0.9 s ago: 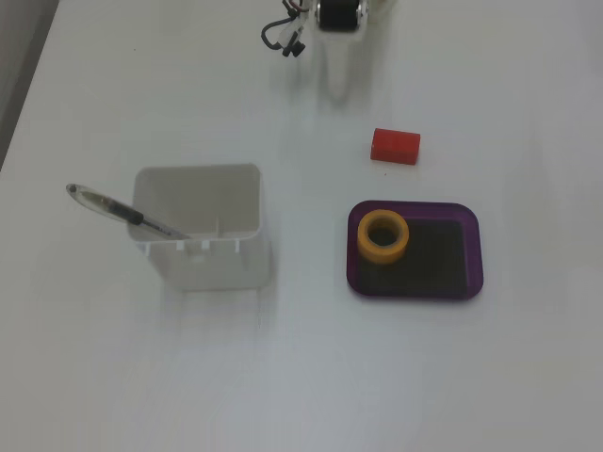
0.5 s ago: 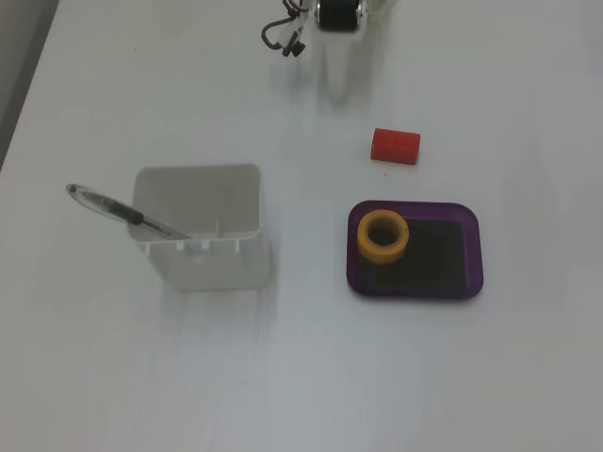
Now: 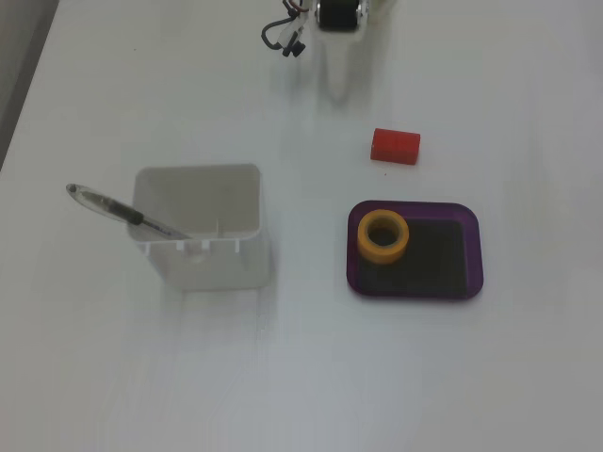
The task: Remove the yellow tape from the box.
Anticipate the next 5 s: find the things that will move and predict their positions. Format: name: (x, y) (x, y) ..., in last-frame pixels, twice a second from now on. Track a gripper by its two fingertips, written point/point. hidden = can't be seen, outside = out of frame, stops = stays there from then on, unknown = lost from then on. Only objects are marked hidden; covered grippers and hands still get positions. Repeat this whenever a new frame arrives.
gripper: (335, 82)/(335, 83) (335, 68)/(335, 68) (331, 99)/(328, 115) (400, 150)/(405, 171) (402, 192)/(406, 211) (404, 201)/(407, 218) (383, 205)/(385, 221) (382, 208)/(383, 224) (383, 209)/(385, 225) (381, 211)/(383, 227) (381, 212)/(381, 213)

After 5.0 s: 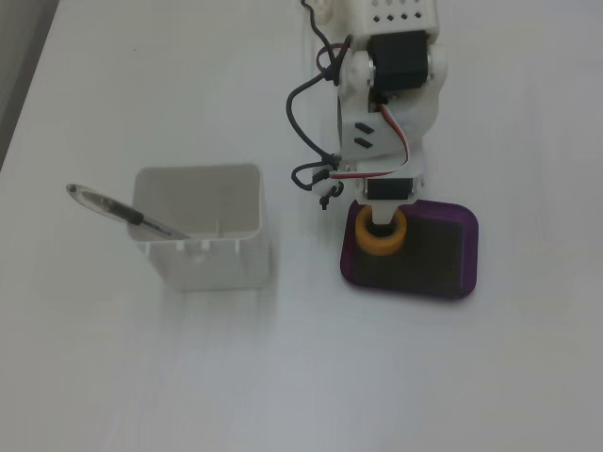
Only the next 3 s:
yellow tape roll: (381, 230) (393, 194) (368, 148) (332, 139) (330, 144) (328, 148) (326, 152)
gripper: (381, 212)/(381, 213) (394, 195)/(394, 196) (367, 140)/(367, 140) (331, 129)/(331, 129) (323, 129)/(324, 136) (318, 102)/(323, 121) (324, 76)/(328, 79)

